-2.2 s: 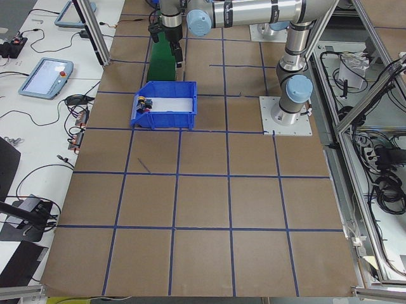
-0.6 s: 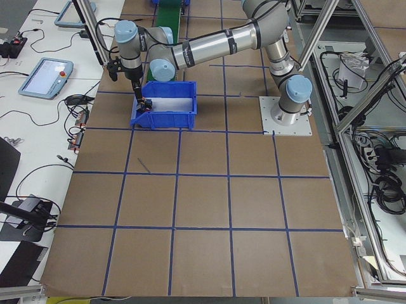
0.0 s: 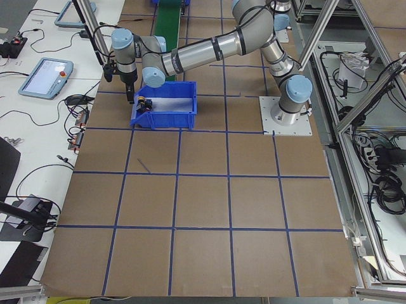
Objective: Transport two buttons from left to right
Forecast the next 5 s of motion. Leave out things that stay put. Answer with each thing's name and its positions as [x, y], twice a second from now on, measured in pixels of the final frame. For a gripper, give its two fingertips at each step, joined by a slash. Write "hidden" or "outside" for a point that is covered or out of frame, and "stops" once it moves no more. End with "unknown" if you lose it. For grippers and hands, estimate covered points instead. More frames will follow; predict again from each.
yellow push button: [141, 104] [141, 104] [141, 104] [141, 104] [141, 104] [141, 104] [141, 104] [141, 104] [141, 104] [142, 88] [144, 70]
robot's left gripper: [132, 103]/[132, 90] [133, 103]/[135, 90] [135, 106]/[137, 93] [138, 108]/[140, 95] [138, 108]/[139, 95] [138, 109]/[139, 96] [139, 110]/[141, 97] [140, 111]/[141, 98] [140, 112]/[142, 99] [138, 106]/[139, 95] [139, 83]/[140, 72]

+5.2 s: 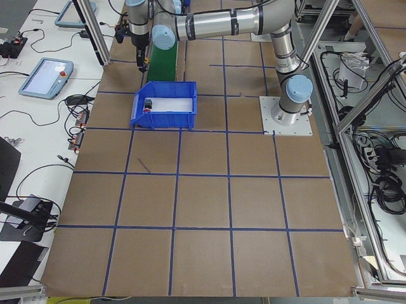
yellow push button: [144, 65] [148, 66] [153, 67] [156, 68] hidden hidden hidden hidden hidden hidden [157, 56]
robot's left gripper: [142, 70]/[143, 60] [147, 59]/[148, 49] [148, 62]/[149, 52] [149, 61]/[149, 50] [137, 83]/[138, 69] [136, 103]/[137, 88] [142, 107]/[142, 93] [145, 107]/[144, 93] [145, 109]/[144, 95] stops

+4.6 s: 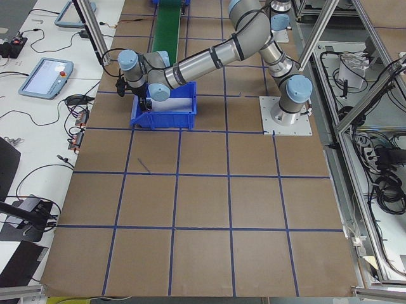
yellow push button: hidden [157, 56] [158, 55] [158, 54] [158, 52] [158, 51] [158, 50] [159, 49] [159, 47] stops
robot's right gripper: outside outside outside outside outside outside outside [182, 3]/outside [175, 15]/[185, 9] [164, 33]/[174, 28] [156, 36]/[166, 31]

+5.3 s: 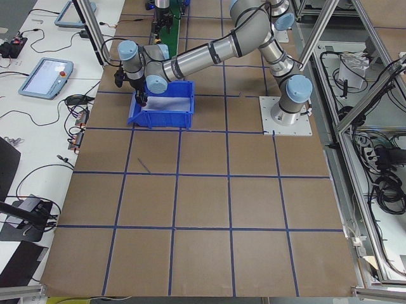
red push button: [143, 101] [141, 101] [140, 100] [144, 75] [147, 61] [148, 64] [150, 67] [150, 67] [150, 65] [151, 63] [151, 62]
robot's left gripper: [143, 104]/[144, 93] [142, 109]/[142, 98] [141, 105]/[141, 94] [143, 79]/[144, 67] [146, 64]/[147, 53] [148, 66]/[148, 56] [150, 67]/[149, 55] [149, 68]/[148, 56] [142, 72]/[141, 59] [139, 65]/[141, 52] [140, 65]/[142, 51]
robot's right gripper: [158, 39]/[168, 34] [159, 42]/[169, 37] [158, 42]/[167, 36] [156, 42]/[165, 36] [158, 42]/[162, 39] [159, 38]/[161, 35] [159, 21]/[160, 17] outside outside outside outside

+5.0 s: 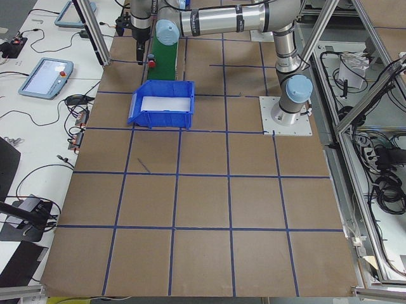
red push button: [151, 61] [151, 60] [152, 58] [152, 56] [152, 55] [153, 53] [153, 51] [153, 50] [153, 48] [154, 46] [154, 45]
robot's right gripper: outside outside outside outside outside outside outside outside outside [161, 13]/[156, 6] [157, 31]/[155, 23]

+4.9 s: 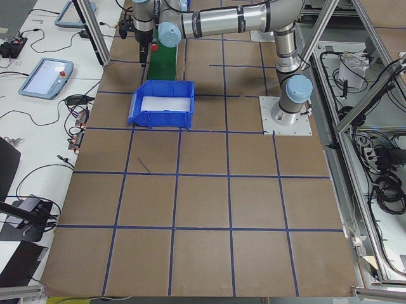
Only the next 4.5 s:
robot's right gripper: [158, 28]/[155, 21] [153, 36]/[155, 28] [150, 37]/[153, 30] [151, 39]/[153, 31] [151, 40]/[154, 32] [153, 40]/[154, 35] [153, 34]/[154, 31] [153, 18]/[153, 14] outside outside

